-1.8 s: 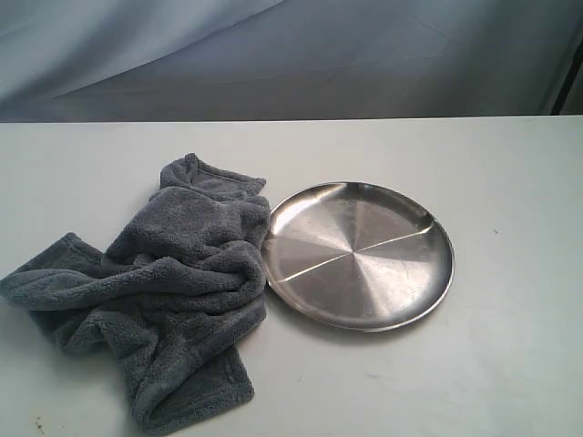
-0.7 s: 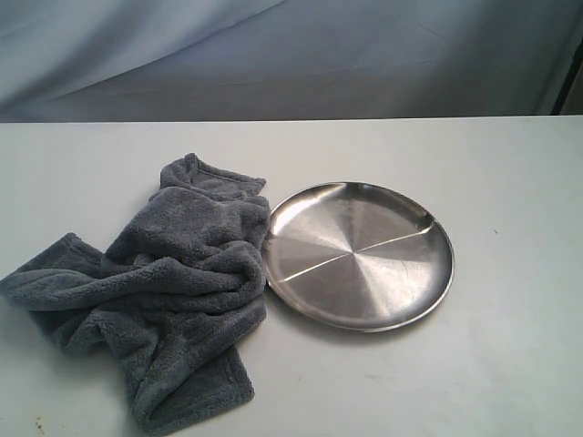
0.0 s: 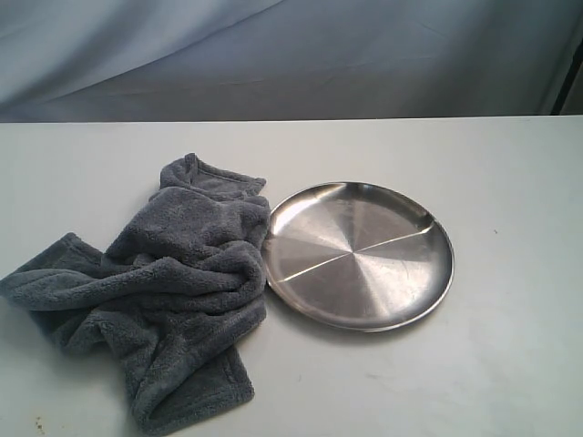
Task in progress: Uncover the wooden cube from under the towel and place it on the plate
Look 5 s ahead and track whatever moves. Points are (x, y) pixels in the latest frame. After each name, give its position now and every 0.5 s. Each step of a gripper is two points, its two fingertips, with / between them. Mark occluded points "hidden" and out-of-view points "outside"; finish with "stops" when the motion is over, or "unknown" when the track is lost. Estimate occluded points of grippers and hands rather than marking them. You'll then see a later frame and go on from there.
robot's left gripper: outside outside outside outside outside outside (17, 425)/(17, 425) (171, 368)/(171, 368) (210, 220)/(211, 220) (78, 192)/(78, 192) (41, 309)/(41, 309)

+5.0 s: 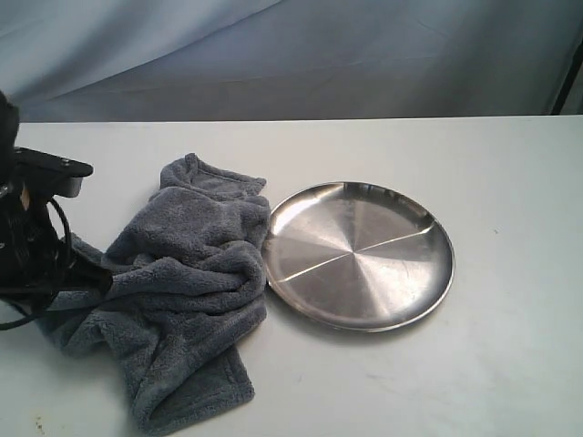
grey towel: (157, 288) (157, 288) (157, 288) (157, 288) (157, 288) (157, 288) (157, 288) (158, 283) (151, 271) (135, 257) (113, 257)
robot's left gripper: (41, 309)/(41, 309) (79, 368)/(79, 368) (144, 397)/(145, 398) (250, 337)/(251, 338) (235, 310)/(272, 360) (222, 305)/(257, 352) (218, 315)/(220, 318) (220, 276)/(222, 278) (207, 210)/(209, 212) (126, 173)/(130, 174) (53, 170)/(56, 170)

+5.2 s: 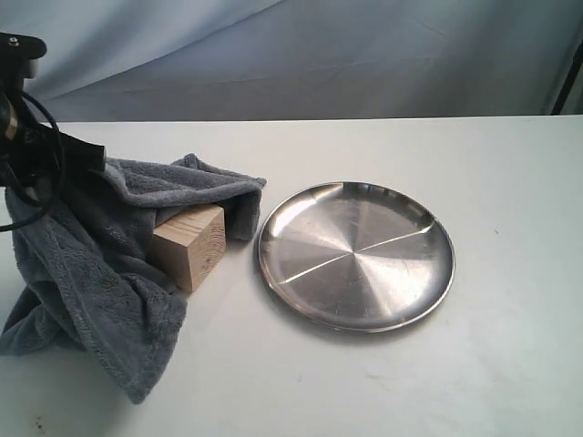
grey towel: (103, 260) (86, 264) (78, 271) (84, 293) (84, 293) (84, 293) (84, 293) (87, 280) (80, 282) (74, 288) (73, 288)
wooden cube: (179, 242) (179, 242) (179, 242) (179, 242) (179, 242) (179, 242) (179, 242) (181, 239) (165, 232) (155, 228) (153, 228)
robot's left gripper: (28, 175)/(32, 176) outside outside outside/(12, 282) outside/(22, 261) (50, 207)/(110, 230) (85, 199)/(131, 231) (119, 178)/(121, 179) (57, 200)/(61, 199) (26, 262)/(46, 255) outside/(63, 240)

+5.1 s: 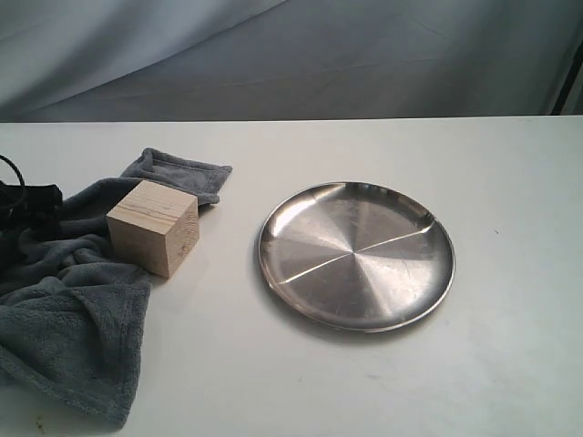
grey towel: (73, 288) (73, 288) (73, 287) (74, 286) (71, 283) (69, 281) (71, 283) (71, 289) (70, 292) (69, 295) (66, 301)
wooden cube: (153, 228) (153, 228) (147, 228) (140, 227) (128, 225) (116, 223) (136, 212) (159, 207) (162, 208) (165, 209) (159, 220)
robot's left gripper: outside/(62, 235) (24, 226)/(91, 227) (74, 268)/(89, 269) (51, 213)/(67, 214) (38, 189)/(55, 190) (13, 229)/(31, 229) (71, 253)/(85, 255) (105, 250)/(116, 255) (84, 248)/(117, 258) (48, 259)/(118, 275) (34, 267)/(108, 284)

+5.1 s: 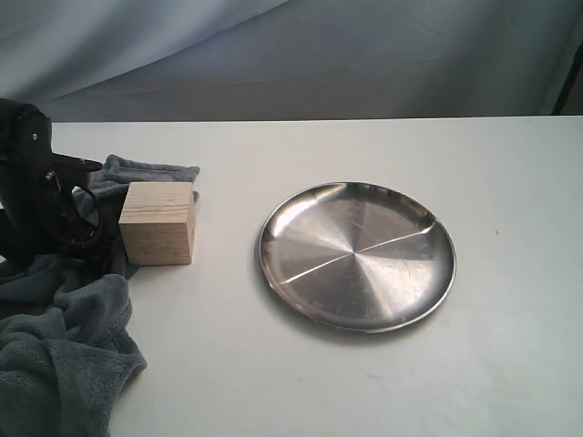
wooden cube: (158, 223) (161, 220) (165, 216) stops
robot's left gripper: (34, 266)/(108, 283) (46, 228)/(123, 235) (81, 156)/(161, 160) (156, 147)/(228, 155) (181, 155)/(198, 157) (134, 176)/(135, 177) (131, 163)/(203, 157) (140, 199)/(210, 199) (140, 198)/(209, 200) (133, 202)/(202, 207) (141, 219)/(208, 224)

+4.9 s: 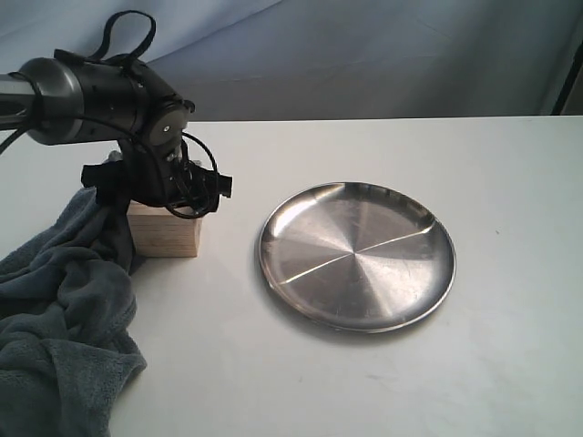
wooden cube: (165, 216) (173, 213) (176, 212) (171, 198) (191, 192) (249, 203) (330, 218) (366, 228) (357, 244) (356, 249) (356, 249)
robot's left gripper: (140, 210)/(207, 215) (153, 221)/(215, 226) (154, 221)/(215, 225) (148, 201)/(212, 205) (158, 193)/(222, 203) (241, 204)/(300, 225) (324, 220)/(387, 252) (342, 218)/(401, 250) (333, 237)/(390, 270) (329, 238)/(391, 273) (332, 208)/(402, 245)

